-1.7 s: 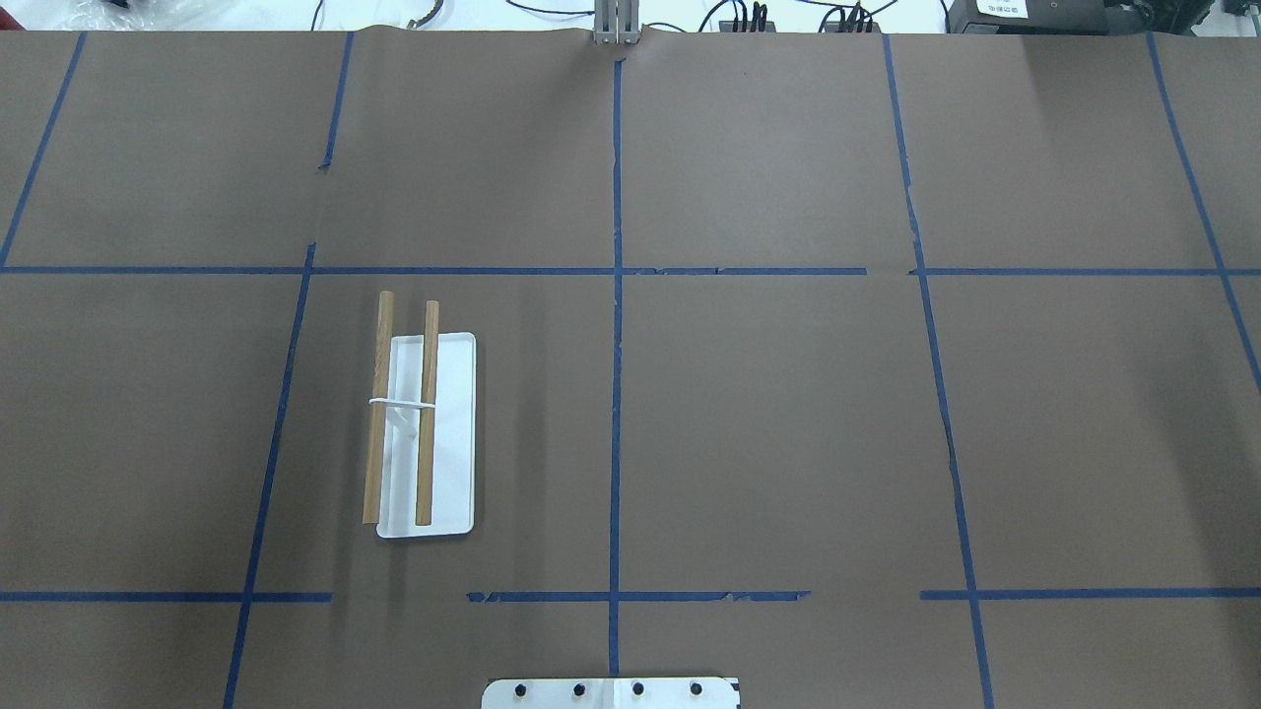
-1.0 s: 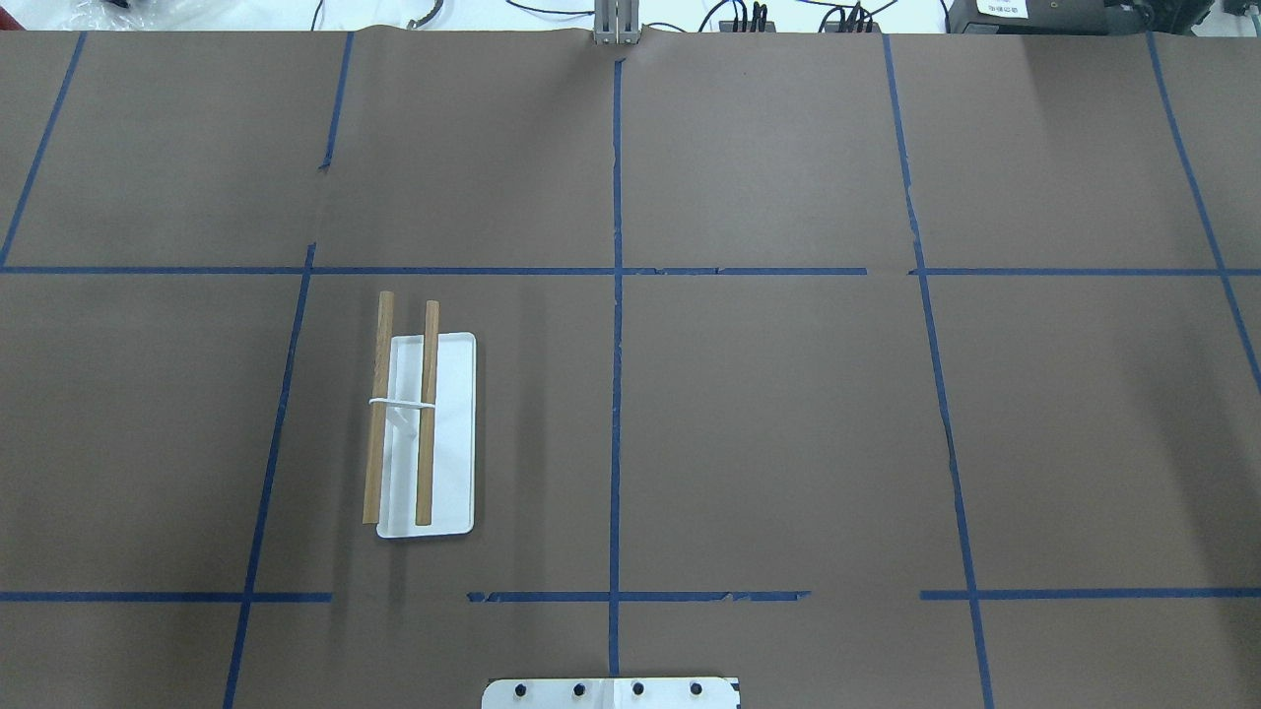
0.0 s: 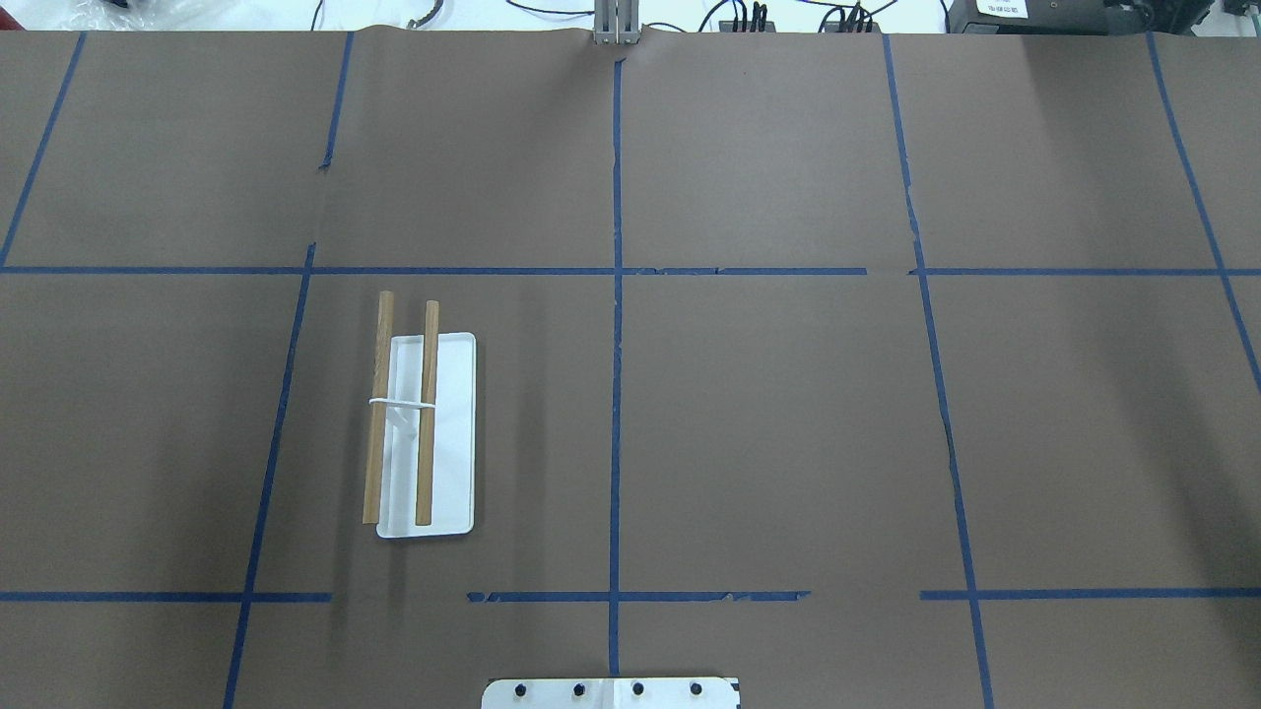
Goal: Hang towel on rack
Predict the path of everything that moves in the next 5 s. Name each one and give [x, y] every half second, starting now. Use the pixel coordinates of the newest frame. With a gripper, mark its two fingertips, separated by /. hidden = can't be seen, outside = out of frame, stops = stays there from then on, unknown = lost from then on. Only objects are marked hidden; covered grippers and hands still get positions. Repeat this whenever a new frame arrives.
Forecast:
purple towel: hidden hidden hidden hidden hidden hidden hidden hidden [1229, 314] [1094, 283] [889, 223]
robot's left gripper: outside outside outside outside outside outside outside outside outside/[2, 171] [99, 181]/[167, 168] [304, 203]/[356, 163]
robot's right gripper: outside outside outside outside outside outside outside outside outside [1195, 235]/[1197, 235] [952, 171]/[954, 171]

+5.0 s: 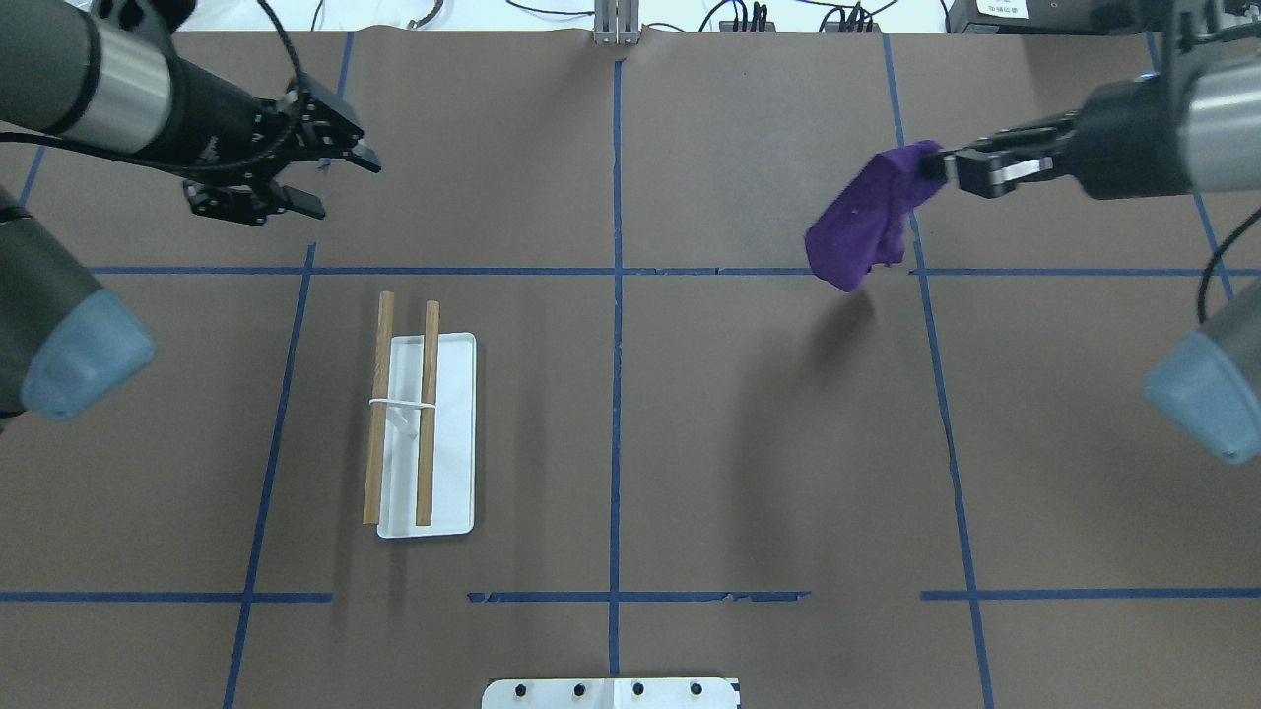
purple towel: [867, 217] [692, 269] [607, 297] [604, 291] [602, 283] [599, 276] [595, 286] [569, 330] [520, 346] [476, 362] [427, 374]
robot's left gripper: [322, 206]/[374, 165] [428, 203]/[478, 153] [469, 229]/[521, 177] [510, 285]/[561, 237] [529, 302]/[576, 260] [559, 290]/[567, 283] [562, 287]/[563, 286] [544, 273]/[545, 272] [496, 274]/[497, 274] [399, 311]/[400, 311] [270, 325]/[270, 325]
robot's right gripper: [923, 170]/[924, 169] [691, 200]/[693, 199] [620, 243]/[622, 242] [612, 237]/[614, 235] [607, 225]/[610, 224] [603, 218]/[606, 216] [607, 218]/[609, 217] [615, 260]/[644, 240] [661, 288]/[736, 251] [815, 285]/[892, 254] [966, 292]/[1043, 259]

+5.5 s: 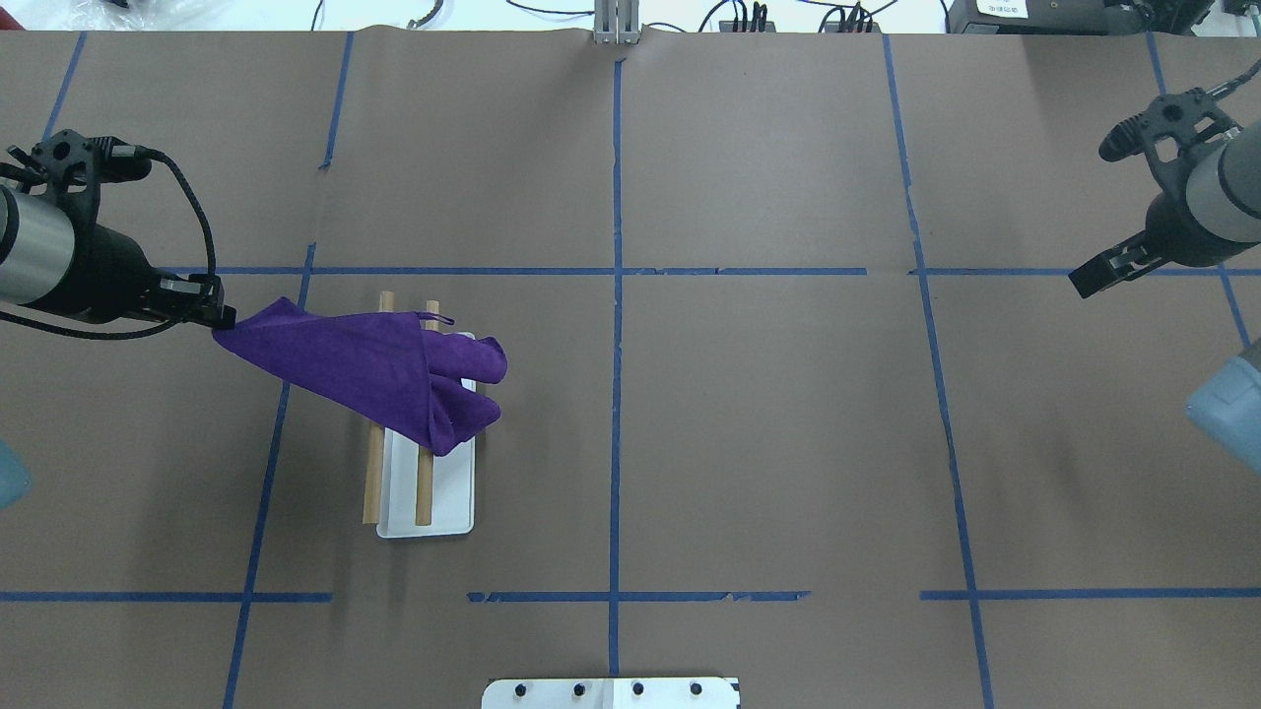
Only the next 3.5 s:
purple towel: [382, 372] [416, 382] stops
robot's left gripper: [223, 320]/[229, 320] [138, 302]/[195, 315] outside/[39, 268] outside outside outside outside outside
robot's right gripper: [1081, 288]/[1160, 252] [1195, 299]/outside outside outside outside outside stops

